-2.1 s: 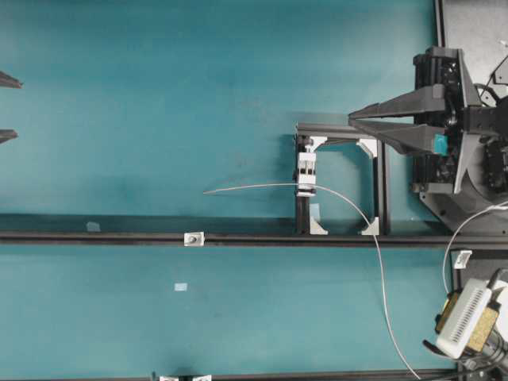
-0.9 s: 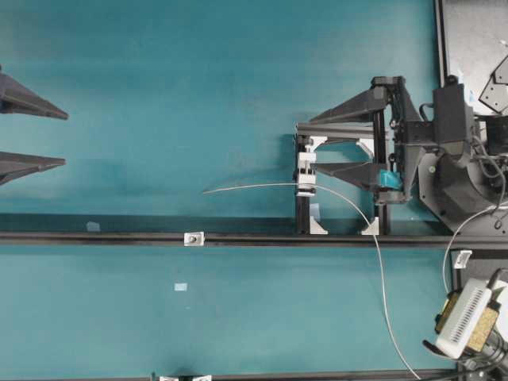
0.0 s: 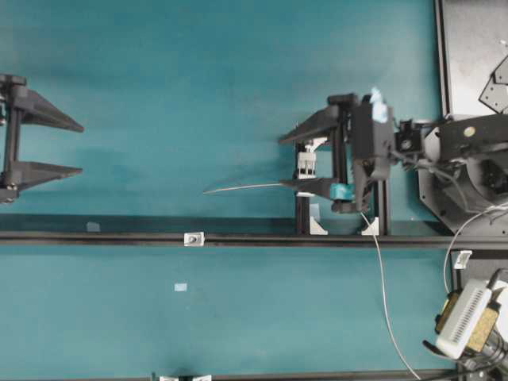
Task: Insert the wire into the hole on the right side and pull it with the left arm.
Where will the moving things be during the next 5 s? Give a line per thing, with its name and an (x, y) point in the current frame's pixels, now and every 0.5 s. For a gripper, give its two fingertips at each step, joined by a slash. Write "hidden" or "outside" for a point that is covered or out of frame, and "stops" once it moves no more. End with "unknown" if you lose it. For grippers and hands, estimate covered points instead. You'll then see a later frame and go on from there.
thin white wire: (365, 218) (365, 218) (365, 218) (365, 218) (365, 218) (365, 218) (364, 217) (364, 217) (364, 216) (367, 211) (346, 217)
robot's left gripper: (84, 121)/(81, 181) (100, 128)/(98, 185) (108, 131)/(107, 187) (110, 132)/(108, 188) (110, 132)/(108, 188) (110, 132)/(108, 188) (110, 132)/(108, 188) (110, 132)/(108, 188) (110, 131)/(108, 187) (109, 122)/(106, 182) (106, 117)/(104, 179)
robot's right gripper: (284, 187)/(285, 141) (268, 194)/(269, 149) (255, 196)/(257, 153) (239, 199)/(242, 156) (234, 198)/(237, 155) (231, 196)/(234, 154) (231, 185)/(233, 165) (232, 176)/(232, 174) (234, 173)/(234, 171) (245, 163)/(245, 162) (253, 160)/(254, 158)

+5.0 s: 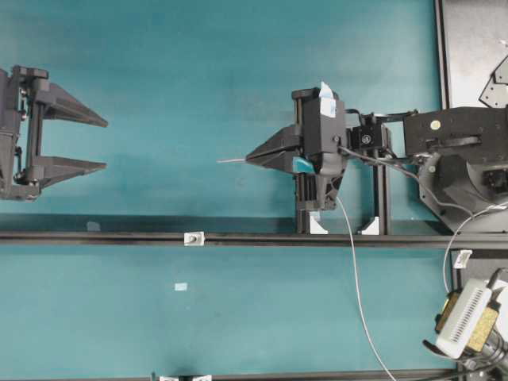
thin white wire: (346, 217) (355, 230) (352, 241) (348, 249) (345, 257) (342, 264) (341, 264) (339, 265) (332, 266) (322, 268) (312, 270)
robot's left gripper: (106, 117)/(104, 179) (116, 139)/(110, 199) (134, 171)/(125, 227) (155, 188)/(144, 244) (160, 200)/(148, 254) (162, 203)/(150, 256) (164, 204)/(152, 257) (163, 204)/(152, 257) (163, 205)/(152, 258) (165, 207)/(153, 260) (167, 208)/(155, 261)
robot's right gripper: (253, 160)/(253, 158) (265, 183)/(265, 181) (257, 209)/(257, 207) (255, 225)/(255, 224) (247, 241)/(247, 240) (246, 240)/(246, 239) (245, 240)/(245, 238) (243, 241)/(243, 240) (238, 240)/(238, 238) (227, 235)/(228, 234) (219, 237)/(220, 236)

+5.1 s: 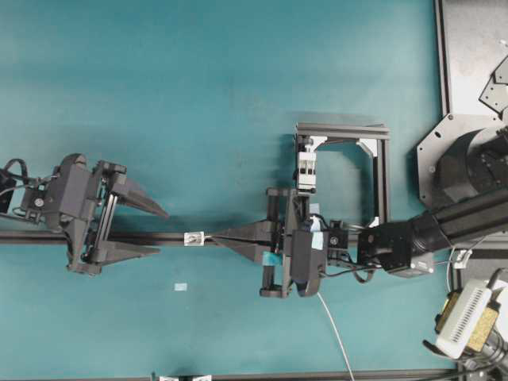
thin white wire: (311, 271) (302, 270) (300, 271) (300, 271) (300, 271) (300, 271) (299, 271) (290, 275) (272, 282) (277, 277) (279, 272)
robot's left gripper: (167, 208)/(155, 261) (170, 209)/(158, 261) (178, 210)/(171, 260) (181, 212)/(174, 262) (183, 219)/(178, 260) (183, 242)/(182, 244) (183, 242)/(182, 244) (183, 242)/(182, 244) (182, 242)/(182, 244) (177, 252)/(177, 252) (176, 254)/(176, 254)
robot's right gripper: (219, 238)/(219, 236) (211, 239)/(211, 238) (209, 240)/(210, 238) (209, 240)/(210, 238) (209, 240)/(209, 239) (209, 240)/(209, 238) (209, 240)/(210, 239) (210, 247)/(211, 234) (211, 262)/(215, 217) stops

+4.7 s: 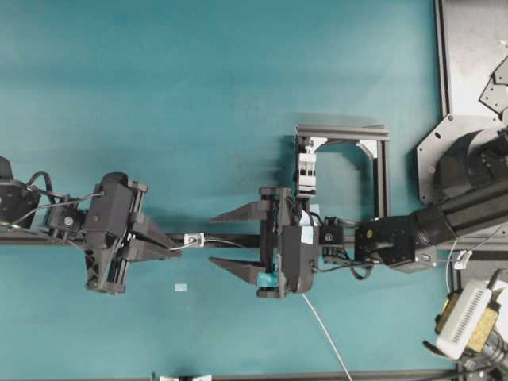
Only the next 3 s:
thin white wire: (284, 271) (274, 273) (259, 269) (247, 263) (243, 260) (239, 258) (237, 257)
robot's left gripper: (177, 254)/(177, 254) (171, 252)/(171, 252) (141, 245)/(141, 245) (108, 238)/(108, 238) (79, 236)/(79, 236) (61, 234)/(61, 234) (60, 222)/(53, 245)

